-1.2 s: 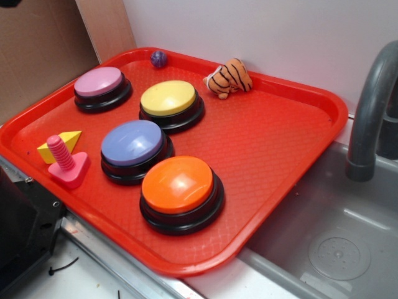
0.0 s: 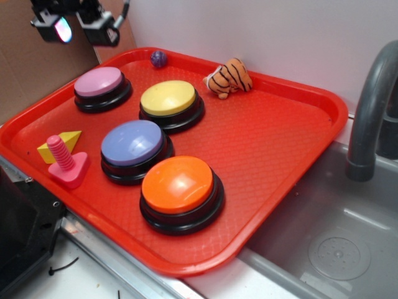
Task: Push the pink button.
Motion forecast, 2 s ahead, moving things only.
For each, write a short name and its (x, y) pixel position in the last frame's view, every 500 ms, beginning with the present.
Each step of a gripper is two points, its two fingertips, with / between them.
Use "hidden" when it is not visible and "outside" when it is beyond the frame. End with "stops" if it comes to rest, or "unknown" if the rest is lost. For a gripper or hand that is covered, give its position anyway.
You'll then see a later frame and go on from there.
robot's right gripper: (71, 42)/(110, 44) (79, 77)/(114, 82) (85, 76)/(119, 81) (77, 62)/(112, 67) (68, 41)/(107, 45)

